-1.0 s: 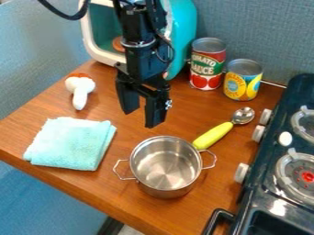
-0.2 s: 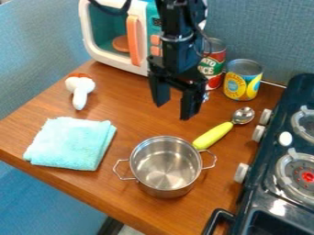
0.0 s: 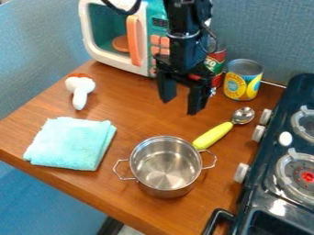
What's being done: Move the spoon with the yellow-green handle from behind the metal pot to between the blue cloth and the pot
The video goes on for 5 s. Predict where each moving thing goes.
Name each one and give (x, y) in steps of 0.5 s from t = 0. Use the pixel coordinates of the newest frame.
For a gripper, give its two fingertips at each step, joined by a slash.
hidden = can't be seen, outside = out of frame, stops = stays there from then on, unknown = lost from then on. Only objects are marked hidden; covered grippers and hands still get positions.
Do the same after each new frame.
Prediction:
spoon with yellow-green handle: (222, 129) (222, 129) (222, 129) (222, 129) (223, 130) (217, 101) (176, 84) (143, 75) (138, 102) (134, 111) (130, 114)
black robot gripper: (167, 101)/(193, 113) (187, 119)/(213, 133) (196, 128)/(222, 143) (199, 134)/(219, 144) (207, 138)/(221, 146) (202, 113)/(218, 119) (162, 95)/(178, 101) (130, 86)/(145, 92) (126, 112)/(141, 118) (123, 121)/(139, 125) (116, 122)/(135, 126)

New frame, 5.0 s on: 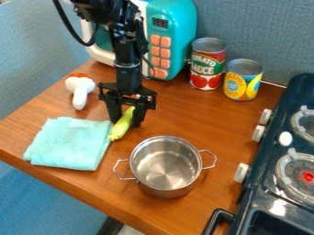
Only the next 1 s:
black robot gripper: (116, 122)/(135, 126) (110, 113)/(140, 119) (108, 117)/(139, 130)

